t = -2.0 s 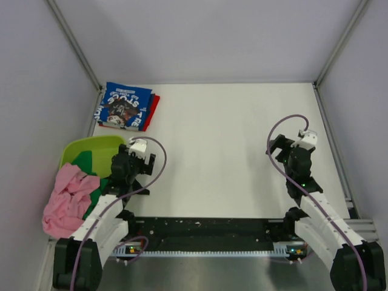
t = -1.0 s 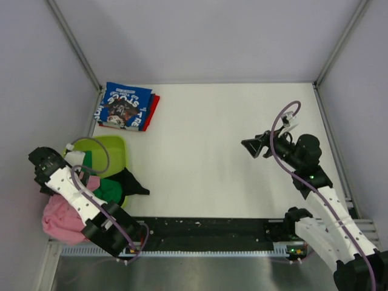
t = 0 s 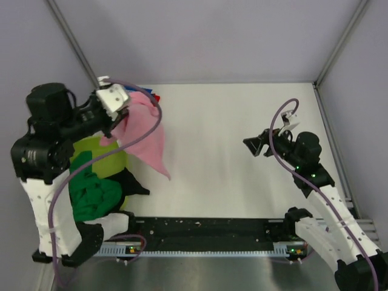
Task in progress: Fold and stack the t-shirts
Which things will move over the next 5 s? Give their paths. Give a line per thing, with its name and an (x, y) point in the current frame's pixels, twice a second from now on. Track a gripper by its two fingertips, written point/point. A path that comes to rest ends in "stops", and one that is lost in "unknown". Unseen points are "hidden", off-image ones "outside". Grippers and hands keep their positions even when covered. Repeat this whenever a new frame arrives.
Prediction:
pink t-shirt: (139, 129) (223, 162) (223, 162) (219, 153) (245, 148) (247, 147) (247, 147) (231, 143) (204, 145) (210, 169) (214, 164)
robot's left gripper: (132, 108)/(132, 108) (186, 113)/(192, 125) (127, 113)/(141, 122) (130, 131)/(143, 139) (135, 129)/(147, 138) (135, 132)/(147, 141) (124, 133)/(139, 141) (111, 133)/(128, 138) (129, 125)/(142, 135) (188, 159)/(191, 168) (179, 166)/(182, 177)
robot's right gripper: (244, 139)/(259, 135) (250, 140)/(268, 139) (211, 177)/(226, 165) (234, 151)/(235, 150) (284, 116)/(302, 121) (210, 165)/(223, 150) (186, 179)/(189, 168) (159, 148)/(159, 147) (261, 110)/(262, 110) (271, 135)/(272, 136) (268, 113)/(269, 114)

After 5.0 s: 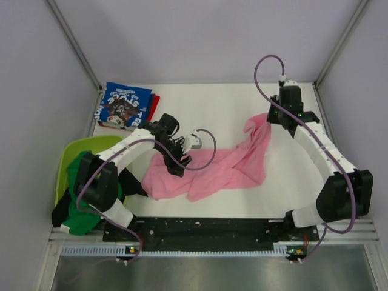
pink t-shirt: (213, 165) (222, 153) (226, 153) (226, 153) (218, 127) (211, 96) (201, 143) (201, 144) (203, 145) (206, 148) (194, 141)
robot's left gripper: (180, 165)/(183, 176) (175, 191)/(174, 207) (191, 180)/(189, 195) (190, 183)/(190, 187) (163, 108)/(163, 108) (144, 107)/(144, 107) (166, 160)/(167, 175) (162, 134)/(169, 140) (170, 142)/(174, 148) (180, 154)/(180, 154) (145, 96)/(145, 96)
robot's right gripper: (269, 116)/(270, 116) (267, 92)/(268, 92) (268, 93)/(269, 93) (270, 96)/(271, 96) (279, 73)/(280, 73) (286, 73)/(287, 73) (257, 138)/(257, 138) (259, 136)/(260, 136) (259, 137)/(260, 137) (259, 137)/(260, 137) (277, 91)/(278, 91)

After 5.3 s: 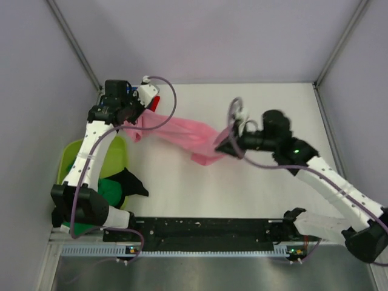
pink t-shirt: (182, 135) (179, 160) (176, 177) (185, 153) (194, 129) (200, 140) (205, 152) (211, 163) (208, 160) (202, 160) (200, 156)
robot's left gripper: (138, 112)/(138, 112) (140, 135)/(140, 135) (139, 136)/(139, 136) (138, 137)/(138, 137) (144, 117)/(144, 117) (145, 134)/(152, 142) (143, 164)/(149, 172) (145, 163)/(152, 169) (153, 141)/(153, 141) (148, 153)/(148, 153) (143, 168)/(143, 168)
robot's right gripper: (215, 147)/(216, 146) (212, 214)/(215, 199) (195, 197)/(210, 185) (207, 180)/(208, 179) (245, 111)/(246, 110) (221, 213)/(219, 199) (230, 187)/(245, 180) (247, 169)/(249, 170) (254, 128)/(255, 128) (233, 157)/(254, 156) (234, 184)/(235, 184)

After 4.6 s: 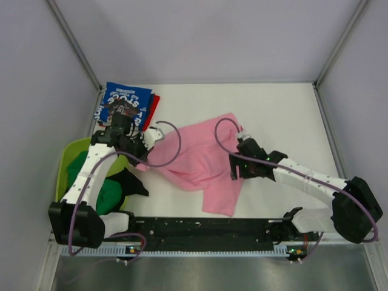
pink t-shirt: (201, 159) (200, 154) (200, 149) (200, 150) (205, 149) (212, 148) (219, 142) (226, 136) (201, 166) (179, 194) (186, 186)
robot's left gripper: (146, 161)/(146, 161) (142, 164)/(142, 164) (142, 153)/(143, 155) (157, 170)/(160, 181) (159, 177)/(163, 184) (170, 177)/(173, 188) (169, 174)/(169, 174) (128, 119)/(128, 119) (130, 129)/(130, 129) (134, 139)/(134, 139) (135, 142)/(135, 142)
robot's right gripper: (232, 175)/(248, 173) (238, 175)/(239, 175) (246, 150)/(247, 150) (258, 140)/(258, 140) (268, 136)/(269, 136) (268, 136)/(268, 136) (270, 133)/(270, 133) (319, 93)/(320, 93) (292, 107)/(293, 107) (225, 175)/(242, 169) (234, 160)/(234, 159)

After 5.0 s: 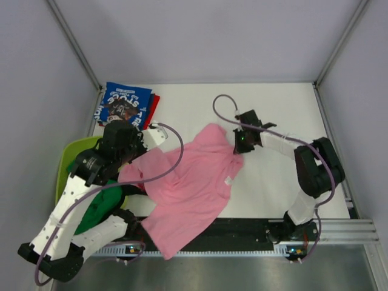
pink t-shirt: (186, 186) (227, 135) (227, 135) (220, 134) (213, 131) (248, 157) (219, 163) (218, 158) (218, 162) stops
robot's left gripper: (137, 143)/(137, 143) (165, 164)/(165, 164) (167, 165)/(167, 165) (159, 159)/(159, 159) (137, 137)/(137, 137) (116, 131)/(116, 131) (145, 102)/(145, 102) (156, 114)/(156, 114) (151, 130)/(151, 130) (153, 140)/(153, 140) (152, 138)/(152, 142)
robot's right gripper: (235, 152)/(236, 152) (243, 117)/(264, 117) (254, 165)/(275, 166) (255, 167)/(256, 167) (283, 123)/(284, 124) (355, 116)/(356, 115) (285, 88)/(286, 88) (268, 113)/(268, 114) (265, 127)/(265, 127) (263, 136)/(264, 136) (264, 140)/(268, 141)

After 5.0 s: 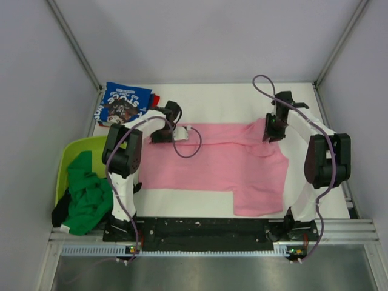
pink t-shirt: (218, 162) (218, 162) (221, 162) (227, 157) stops
robot's left gripper: (152, 138)/(153, 143) (149, 121)/(152, 129) (158, 126)/(161, 131) (157, 118)/(162, 126) (208, 120)/(209, 129) (253, 141)/(252, 153) (256, 141)/(255, 149) (256, 145)/(256, 145) (253, 146)/(253, 146) (250, 148)/(250, 148) (248, 156)/(248, 156)
robot's right gripper: (264, 140)/(269, 141) (269, 122)/(279, 126) (274, 124)/(274, 125) (283, 116)/(294, 121) (287, 139)/(293, 143) (279, 144)/(285, 148) (280, 145)/(284, 147) (283, 148)/(284, 148) (290, 148)/(290, 149) (287, 159)/(287, 160) (289, 156)/(290, 157)

